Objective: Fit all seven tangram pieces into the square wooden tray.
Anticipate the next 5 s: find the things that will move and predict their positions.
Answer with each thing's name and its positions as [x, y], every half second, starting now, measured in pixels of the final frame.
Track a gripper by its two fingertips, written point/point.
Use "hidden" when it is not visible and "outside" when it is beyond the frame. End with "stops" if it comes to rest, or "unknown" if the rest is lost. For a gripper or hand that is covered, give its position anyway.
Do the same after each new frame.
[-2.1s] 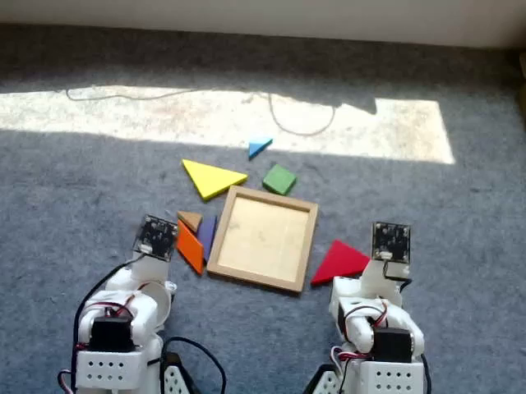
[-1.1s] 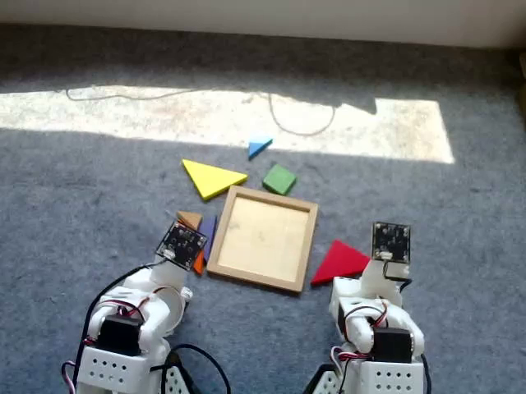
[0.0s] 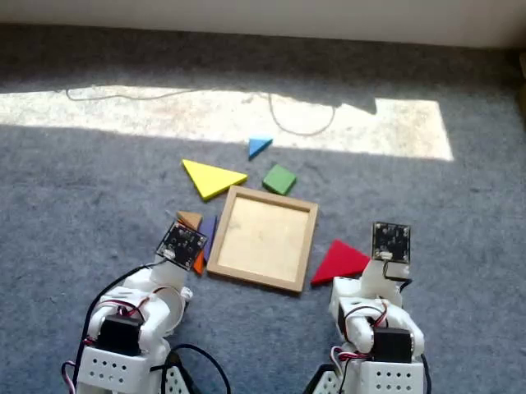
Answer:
right gripper: [361, 287]/[367, 288] [361, 287]/[367, 288] [359, 288]/[366, 288] [355, 288]/[362, 289] [352, 289]/[358, 289] [363, 257]/[375, 263] [353, 238]/[365, 246] [338, 241]/[356, 254] [334, 244]/[355, 261] [334, 245]/[355, 263] [333, 249]/[353, 270]

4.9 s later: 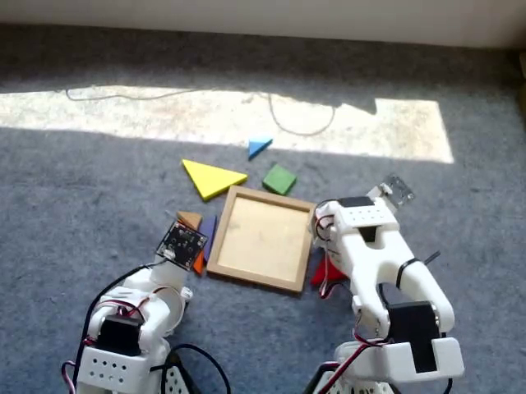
red large triangle: [341, 263] [341, 263] [341, 263] [346, 260] [351, 256] [351, 254] [351, 252] [350, 249] [349, 249] [347, 246] [318, 242]
right gripper: [333, 250]/[353, 270] [335, 248]/[356, 270] [337, 248]/[357, 269] [337, 251]/[360, 263] [338, 252]/[363, 258] [337, 246]/[364, 255] [337, 241]/[364, 253] [335, 236]/[361, 255] [334, 238]/[361, 257] [335, 236]/[358, 253] [309, 233]/[331, 246]

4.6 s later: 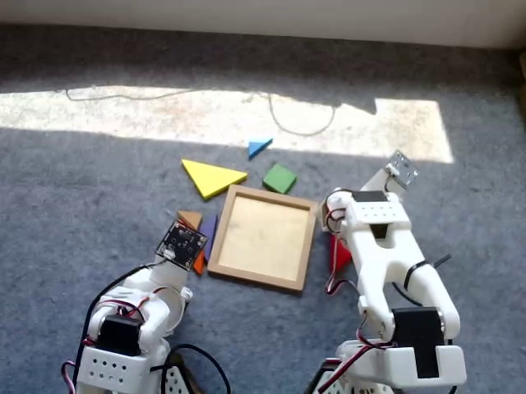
red large triangle: [346, 245] [311, 241] [277, 237] [261, 236] [260, 235] [266, 234] [286, 237] [301, 240] stops
left gripper: [170, 291]/[164, 288] [170, 291]/[164, 288] [170, 291]/[164, 288] [170, 291]/[164, 288] [170, 291]/[164, 288] [170, 291]/[164, 288] [170, 291]/[164, 288] [170, 291]/[164, 288] [170, 291]/[164, 288] [167, 280]/[160, 276] [158, 253]/[152, 247]
right gripper: [335, 236]/[358, 252] [302, 233]/[325, 245] [269, 230]/[292, 238] [253, 231]/[277, 234] [245, 237]/[271, 234] [246, 239]/[272, 233] [263, 240]/[287, 233] [283, 252]/[309, 242] [306, 260]/[334, 257] [325, 250]/[349, 258] [325, 246]/[350, 256]

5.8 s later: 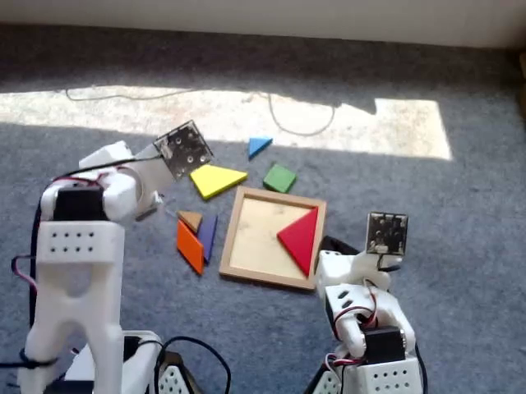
yellow large triangle: [211, 178] [211, 178] [210, 177] [203, 172] [203, 172] [203, 172] [202, 179] [200, 186] stops
left gripper: [145, 209]/[139, 199] [192, 197]/[186, 179] [207, 197]/[205, 168] [196, 193]/[196, 166] [178, 187]/[176, 168] [190, 146]/[173, 139] [190, 163]/[178, 155] [186, 172]/[177, 161] [183, 170]/[164, 156] [198, 209]/[180, 168] [206, 220]/[191, 173]

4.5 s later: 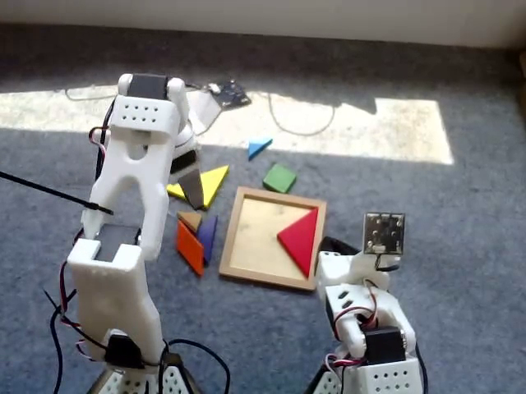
left gripper: [198, 209]/[180, 168] [206, 220]/[191, 173] [206, 218]/[196, 175] [201, 208]/[196, 175] [208, 211]/[196, 174] [214, 216]/[197, 175] [211, 215]/[194, 174] [207, 210]/[192, 174] [205, 202]/[195, 173] [204, 201]/[188, 168] [205, 201]/[185, 166]

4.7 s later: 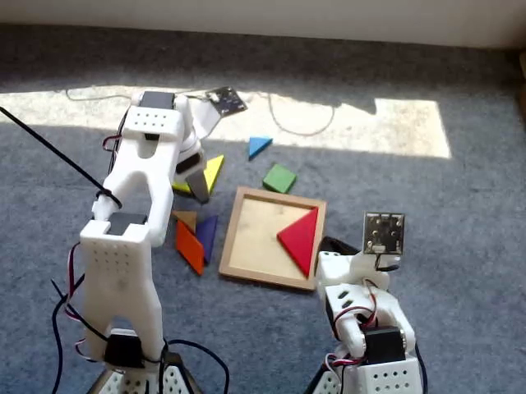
yellow large triangle: [199, 179] [198, 177] [198, 175] [194, 171] [194, 171] [190, 174] [186, 177] [181, 179] [176, 181] [170, 183] [161, 188]
left gripper: [204, 202]/[183, 166] [206, 200]/[185, 165] [208, 198]/[187, 165] [192, 181]/[180, 165] [205, 178]/[182, 154] [206, 179]/[185, 159] [207, 180]/[188, 164] [201, 185]/[184, 166] [194, 190]/[178, 168] [187, 196]/[172, 170] [182, 194]/[161, 163]

